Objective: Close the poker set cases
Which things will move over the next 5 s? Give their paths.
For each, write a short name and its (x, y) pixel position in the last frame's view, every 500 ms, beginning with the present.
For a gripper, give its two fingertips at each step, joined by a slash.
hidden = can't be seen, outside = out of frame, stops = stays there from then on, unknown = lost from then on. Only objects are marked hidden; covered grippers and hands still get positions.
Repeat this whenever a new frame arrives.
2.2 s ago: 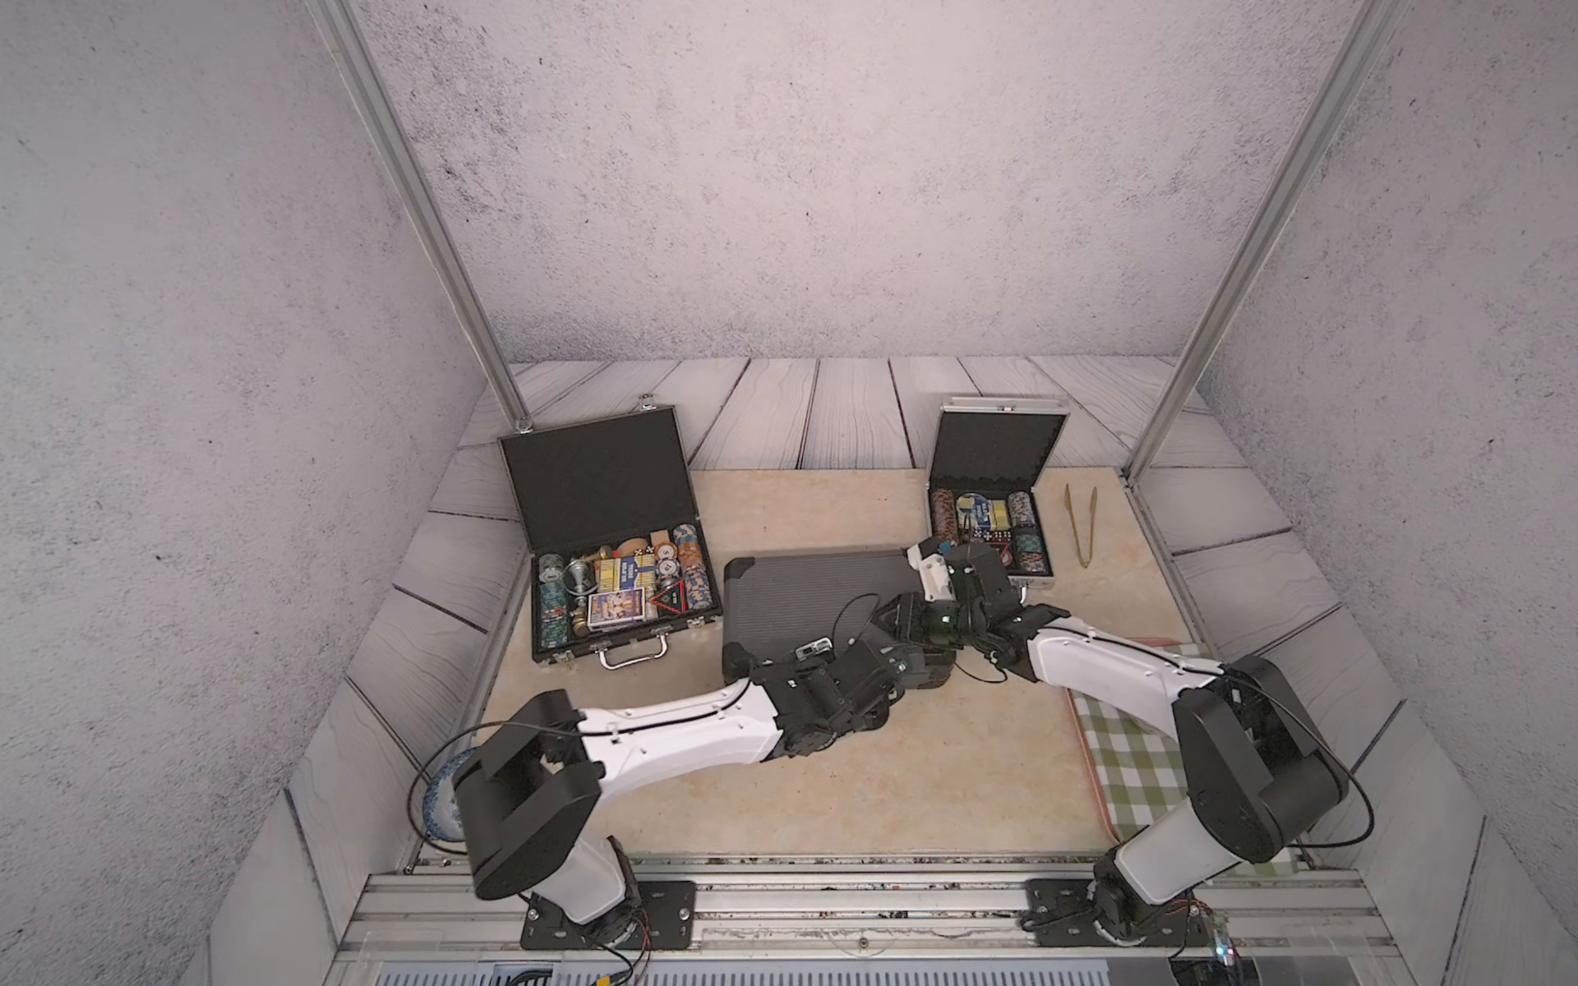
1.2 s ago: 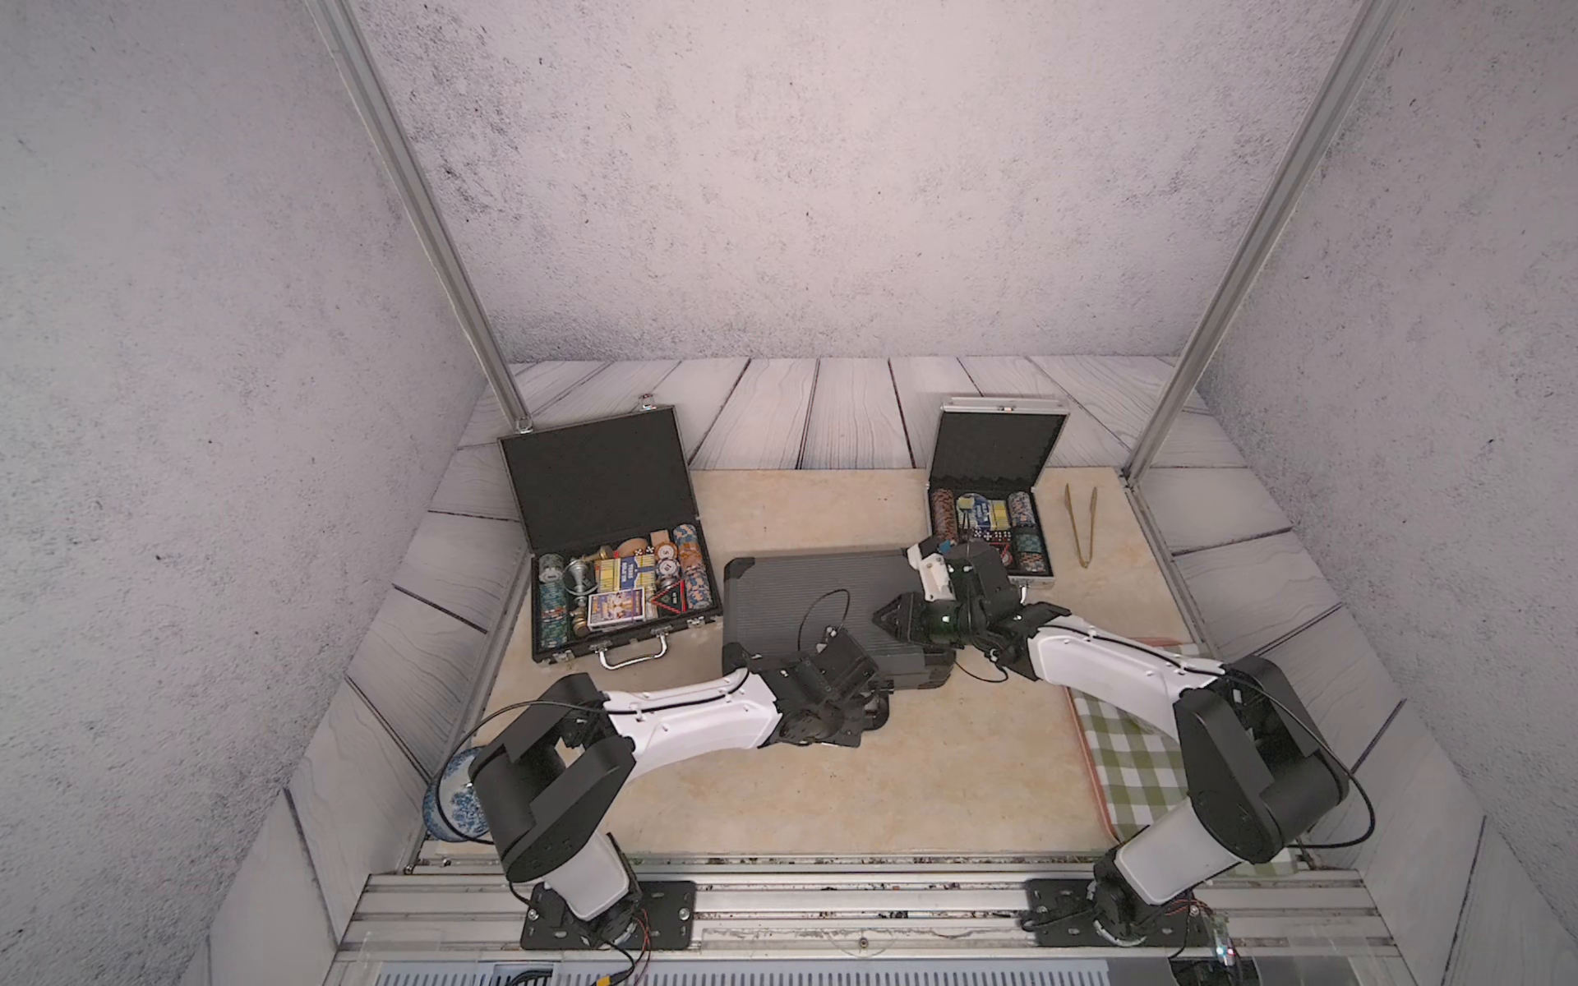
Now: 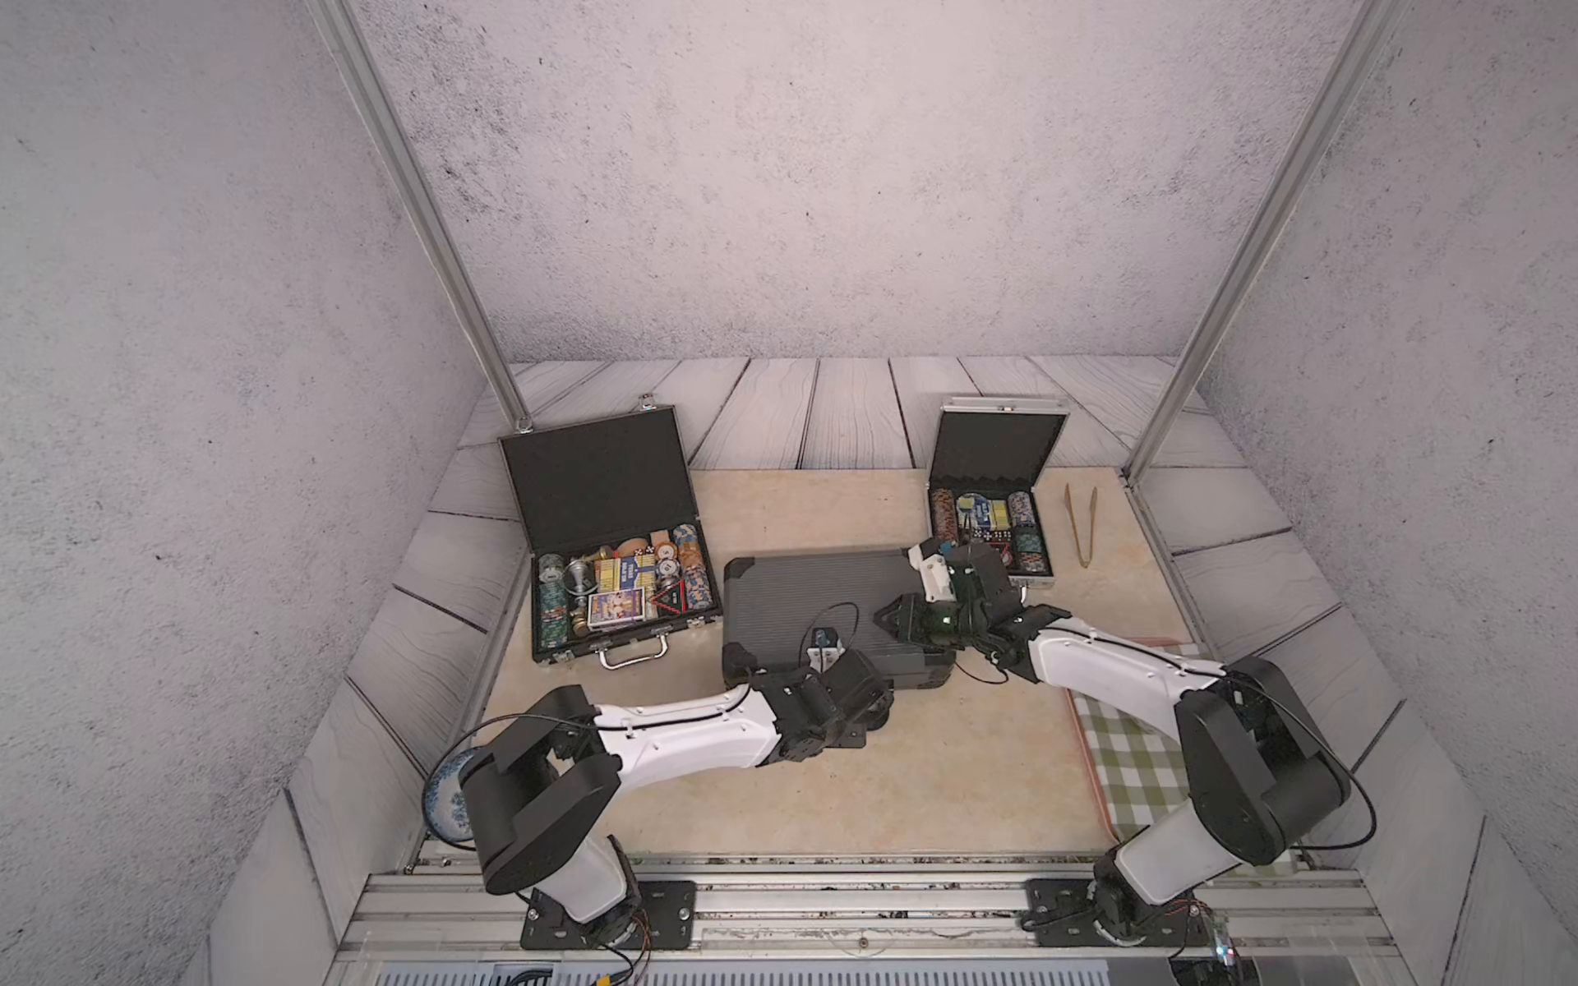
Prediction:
robot's left gripper: (839, 715)/(839, 715) (837, 706)/(837, 706) (841, 702)/(841, 702) (838, 701)/(838, 701) (837, 702)/(837, 702) (825, 694)/(838, 701) (817, 656)/(839, 661) (772, 643)/(800, 643) (726, 633)/(760, 627) (743, 723)/(789, 718) (781, 713)/(824, 707)
robot's right gripper: (879, 618)/(890, 621) (879, 618)/(890, 621) (879, 618)/(890, 621) (879, 618)/(890, 621) (894, 610)/(906, 614) (914, 617)/(929, 621) (921, 624)/(936, 628) (927, 636)/(950, 641) (909, 706)/(938, 709) (885, 711)/(915, 713) (885, 699)/(915, 702)

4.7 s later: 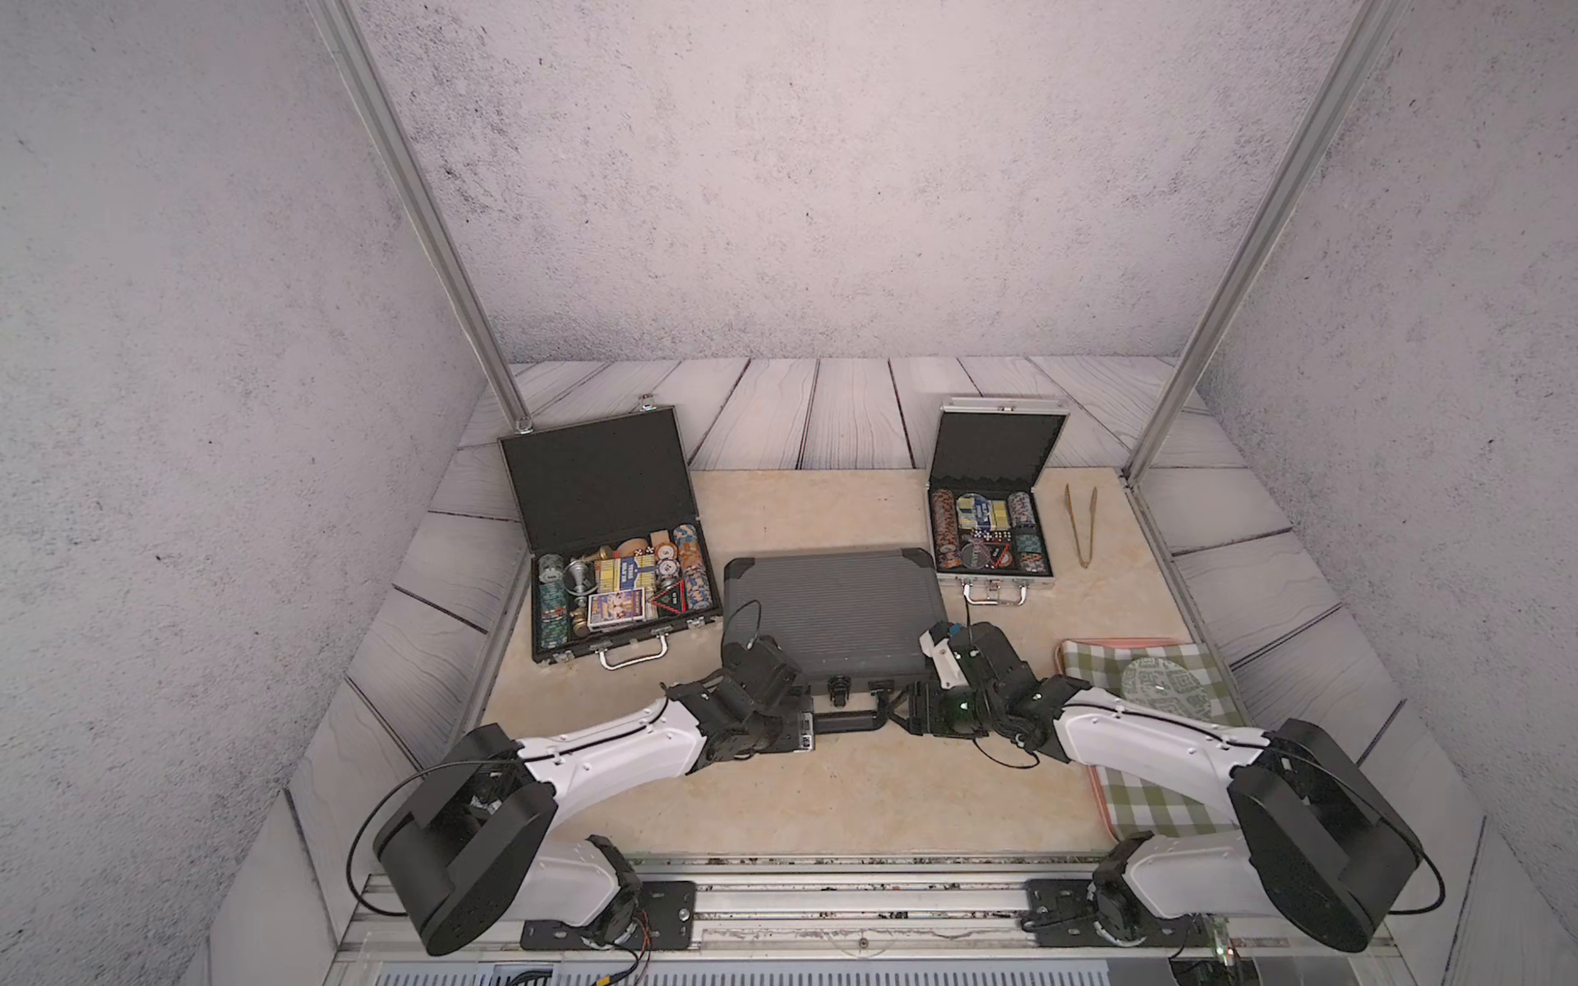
robot's left gripper: (766, 728)/(813, 724) (792, 704)/(833, 698) (800, 708)/(834, 700) (795, 702)/(832, 692) (795, 699)/(831, 687) (794, 686)/(829, 675) (783, 729)/(802, 728) (827, 723)/(827, 723) (831, 712)/(831, 712) (841, 708)/(841, 708) (818, 707)/(818, 707)
robot's right gripper: (888, 710)/(918, 714) (886, 690)/(917, 692) (899, 692)/(932, 693) (899, 693)/(929, 693) (872, 732)/(888, 731) (856, 704)/(873, 706) (850, 689)/(870, 692) stops

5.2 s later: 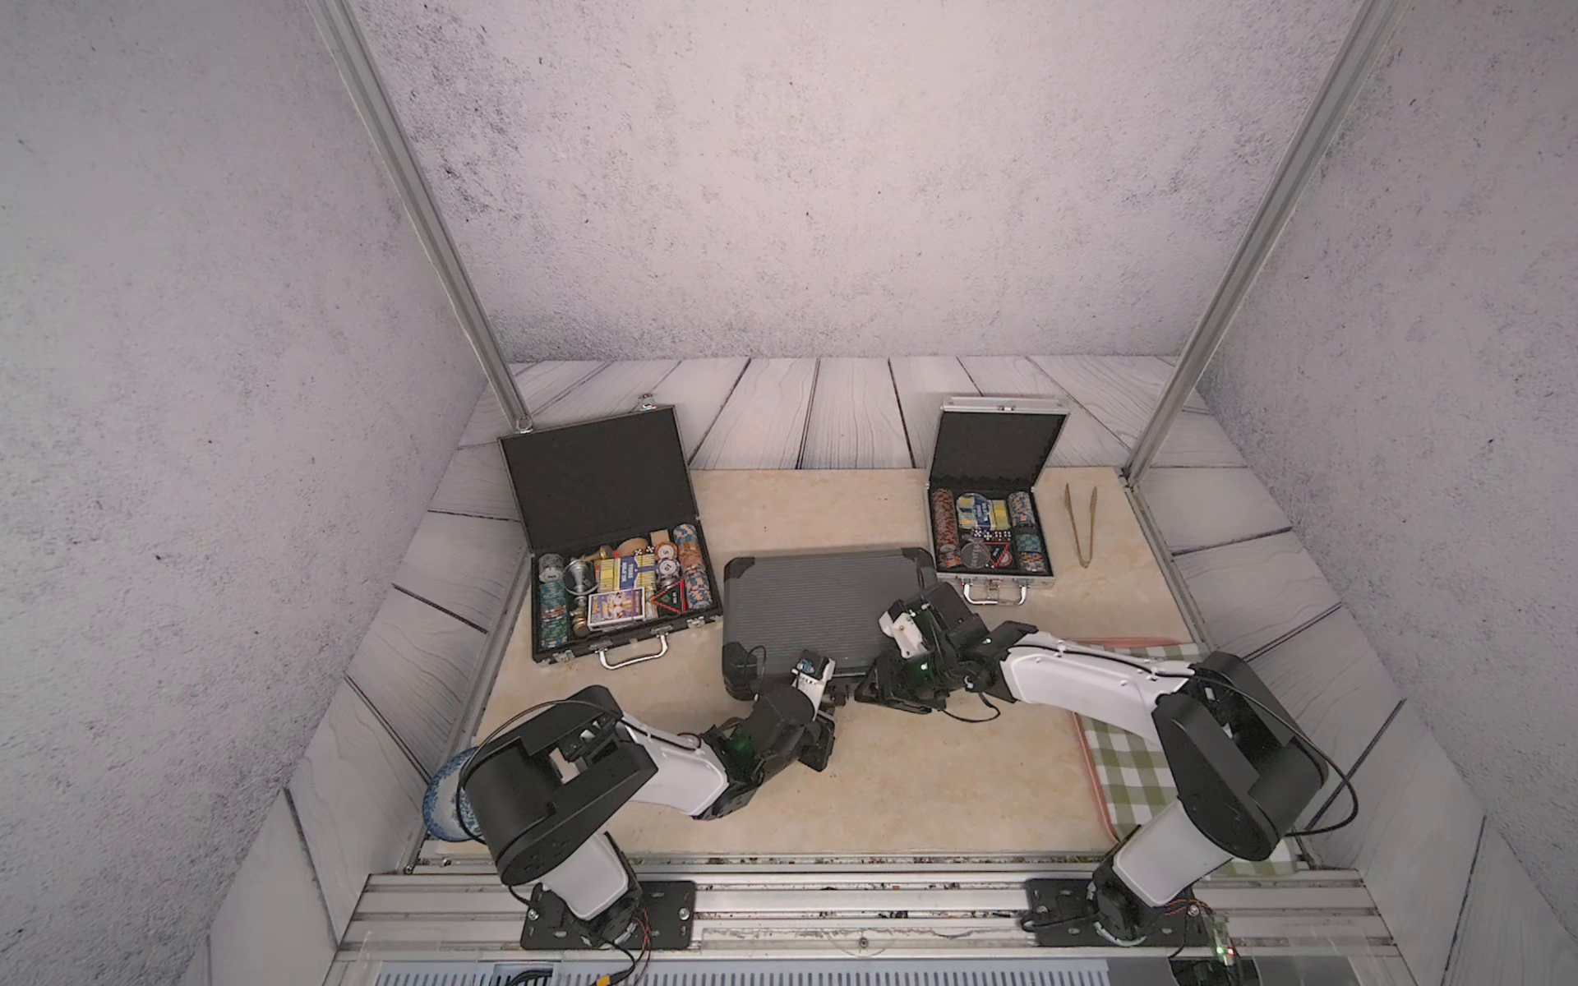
robot's left gripper: (830, 708)/(830, 708) (847, 699)/(847, 699) (836, 704)/(836, 704) (842, 706)/(842, 706) (842, 706)/(842, 706) (840, 705)/(840, 705) (831, 704)/(831, 704) (824, 681)/(824, 681) (775, 642)/(789, 641) (718, 644)/(765, 634) (722, 651)/(766, 640)
robot's right gripper: (858, 691)/(878, 696) (858, 691)/(878, 696) (858, 692)/(878, 697) (858, 692)/(878, 697) (858, 692)/(878, 697) (859, 692)/(878, 697) (859, 692)/(878, 697) (859, 692)/(878, 697) (862, 693)/(881, 697) (876, 677)/(902, 680) (924, 624)/(963, 631)

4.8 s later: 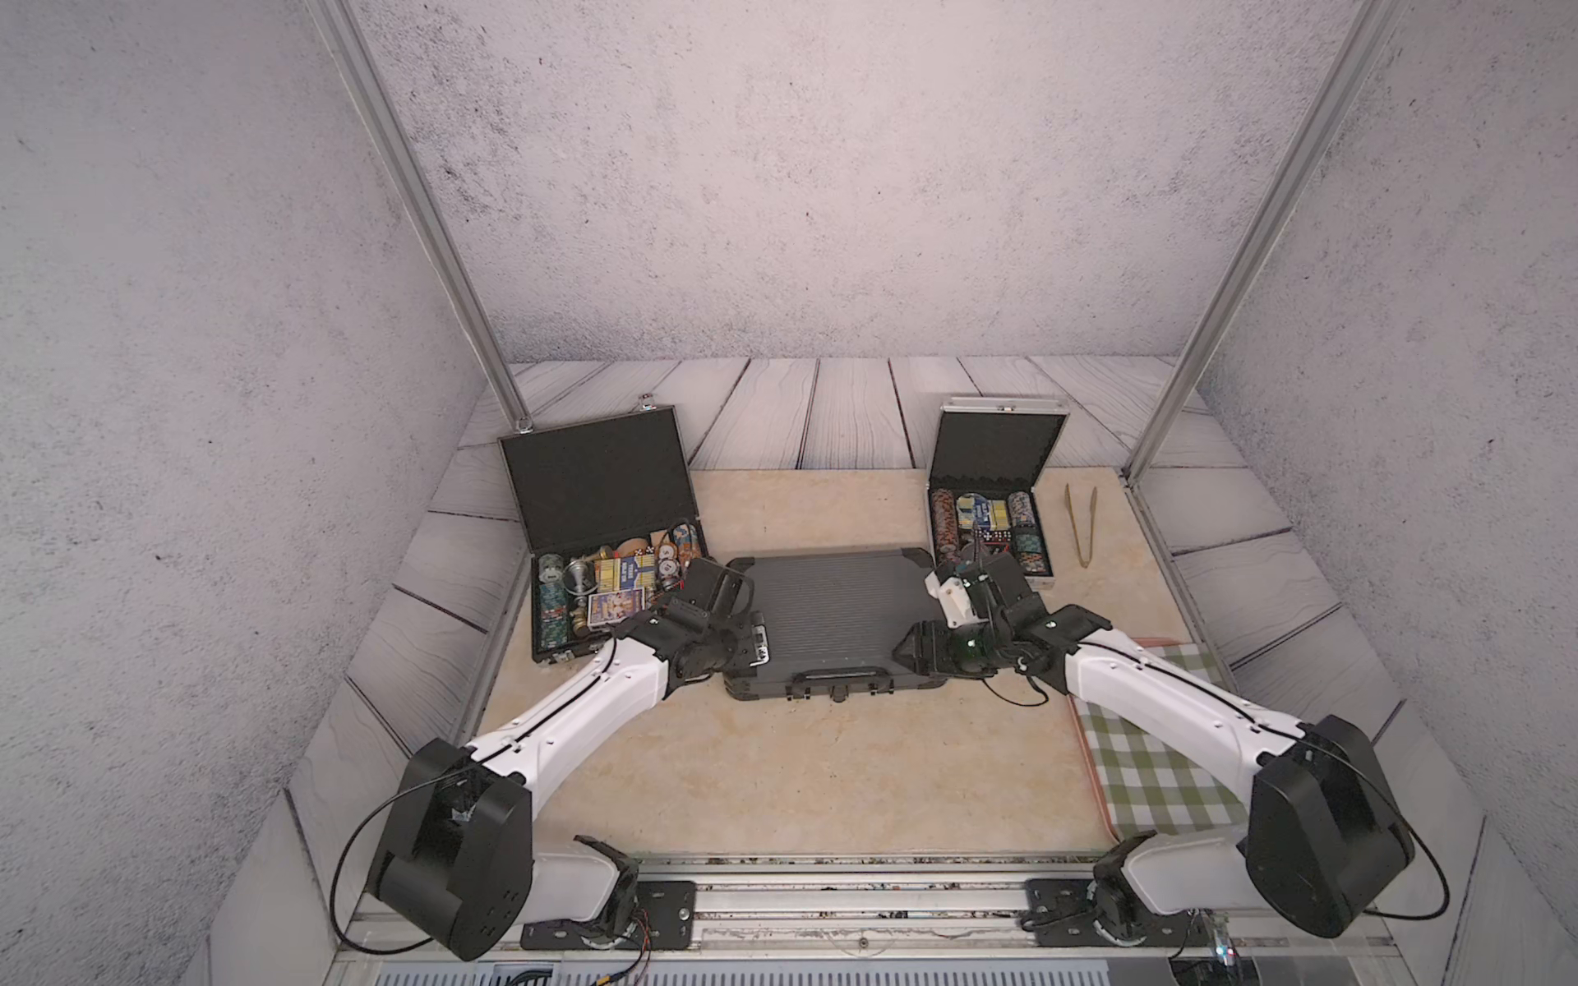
dark grey poker case: (836, 624) (836, 624) (836, 624) (836, 624) (836, 624) (836, 624) (831, 599) (828, 582) (828, 582) (829, 574) (830, 560)
robot's left gripper: (716, 649)/(763, 638) (725, 655)/(768, 645) (726, 655)/(767, 645) (726, 655)/(767, 645) (727, 645)/(756, 637) (727, 614)/(750, 607) (736, 602)/(756, 596) (742, 629)/(775, 630) (772, 655)/(794, 658) (749, 648)/(770, 650) (740, 623)/(761, 623)
robot's right gripper: (896, 653)/(928, 657) (933, 621)/(978, 631) (925, 641)/(964, 657) (909, 647)/(942, 678) (890, 642)/(913, 675) (875, 649)/(893, 674) (882, 589)/(896, 609) (888, 589)/(910, 612) (918, 583)/(951, 599) (904, 578)/(940, 588) (887, 577)/(921, 587)

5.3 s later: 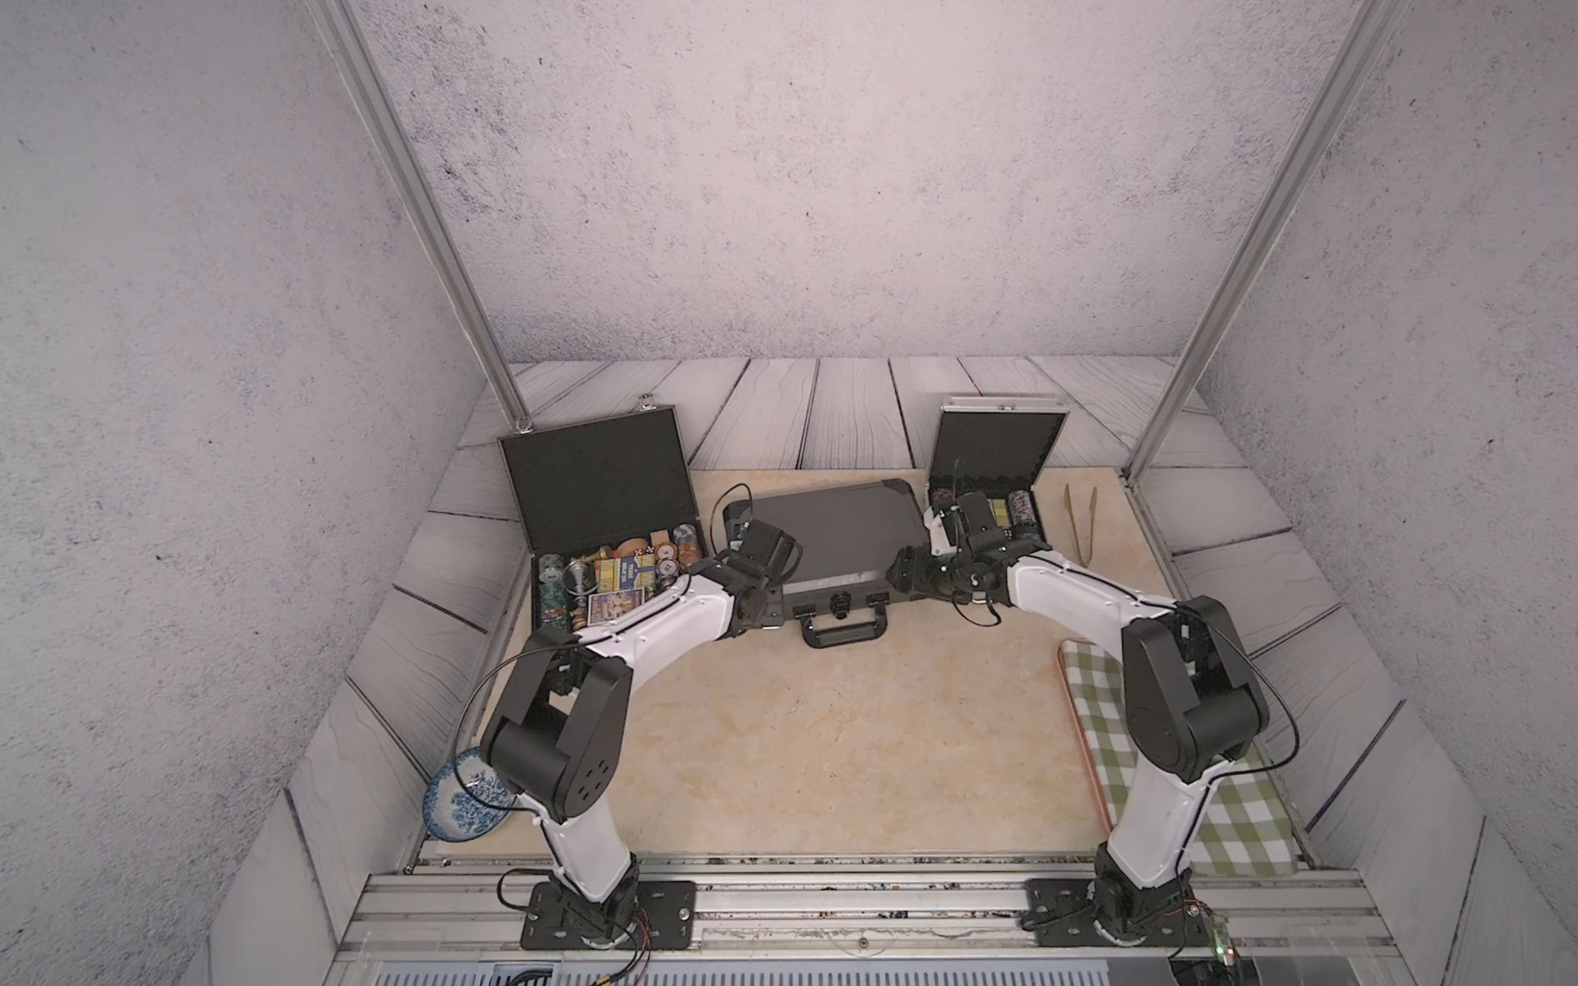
dark grey poker case: (831, 552) (831, 552) (831, 552) (831, 552) (831, 552) (831, 552) (828, 545) (819, 521) (817, 508) stops
robot's left gripper: (736, 608)/(764, 606) (737, 597)/(778, 592) (740, 610)/(772, 607) (739, 619)/(767, 617) (737, 624)/(767, 623) (738, 614)/(768, 611) (737, 613)/(768, 611) (722, 562)/(752, 559) (714, 550)/(744, 545) (712, 545)/(741, 539) (743, 577)/(773, 573)
robot's right gripper: (889, 573)/(927, 582) (915, 556)/(953, 565) (902, 555)/(935, 566) (896, 536)/(926, 548) (892, 523)/(922, 537) (895, 553)/(928, 575) (849, 561)/(877, 586) (832, 540)/(854, 560) (824, 529)/(847, 549) (839, 544)/(869, 557) (944, 557)/(979, 564)

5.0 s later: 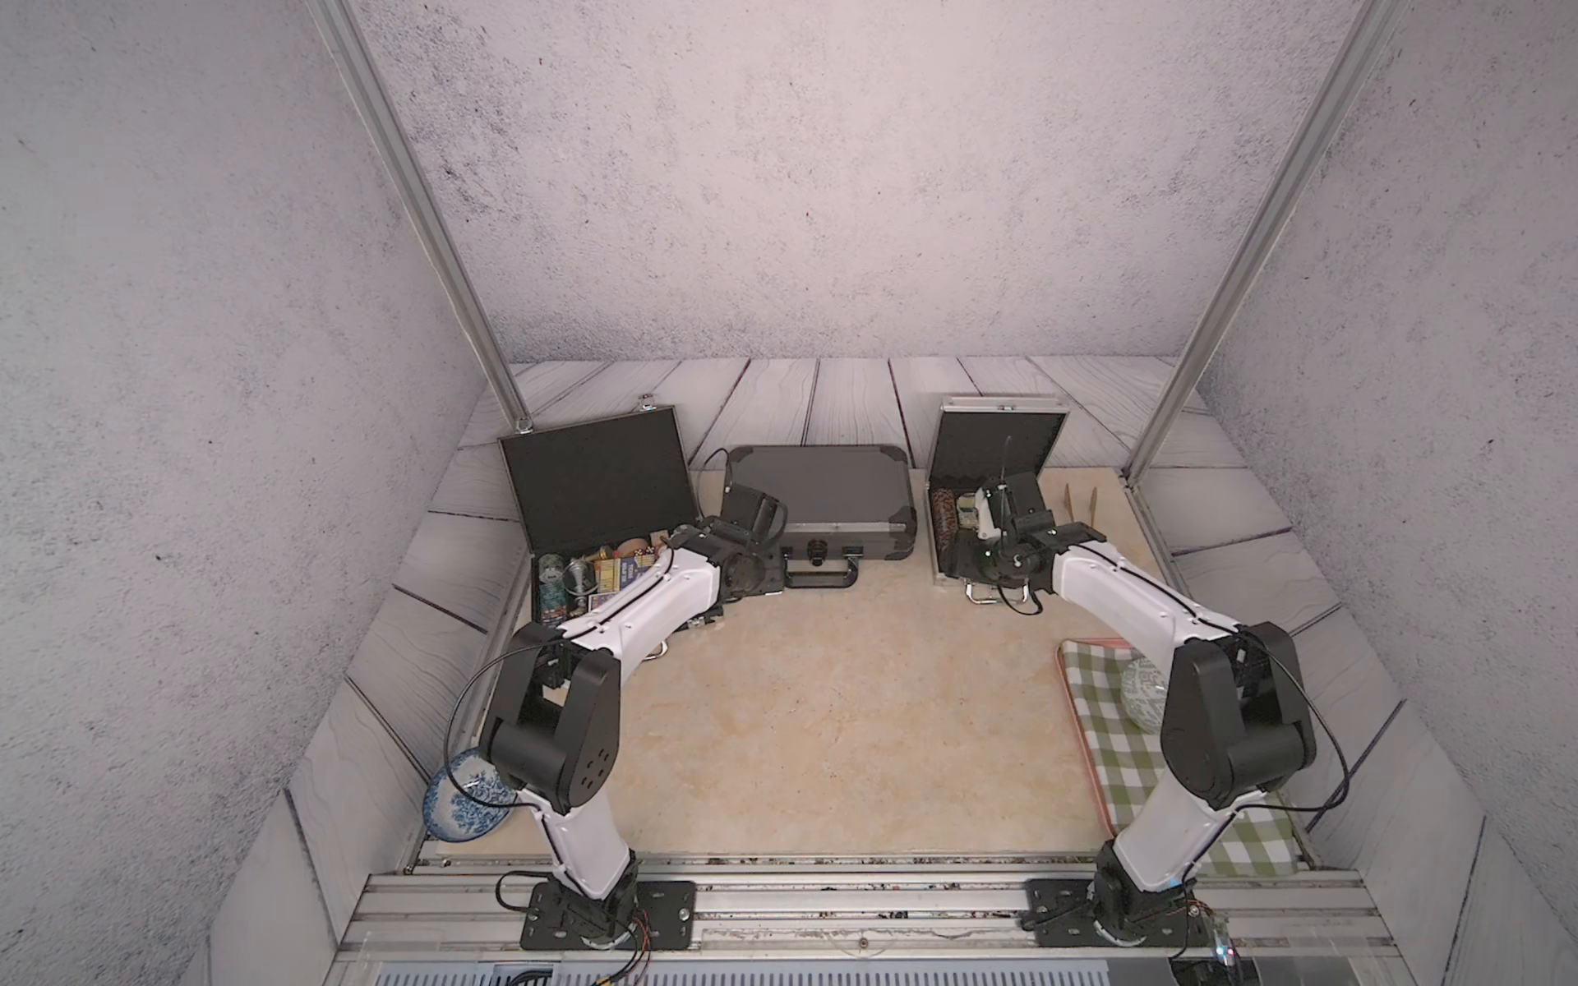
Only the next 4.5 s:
small silver poker case: (994, 493) (994, 493) (994, 493) (994, 493) (994, 493) (994, 493) (986, 515) (983, 540) (985, 573) (961, 596)
robot's left gripper: (743, 577)/(773, 573) (762, 609)/(792, 608) (766, 603)/(797, 603) (764, 598)/(795, 598) (763, 594)/(795, 594) (763, 587)/(794, 586) (763, 587)/(794, 586) (763, 586)/(795, 585) (759, 576)/(791, 575) (763, 564)/(795, 563)
robot's right gripper: (944, 557)/(979, 564) (1003, 558)/(1024, 576) (1012, 553)/(1023, 575) (1008, 566)/(1016, 588) (1007, 567)/(1012, 581) (1004, 570)/(1009, 582) (994, 591)/(1000, 603) (986, 625)/(994, 639) (992, 657)/(1000, 671) (984, 685)/(994, 699)

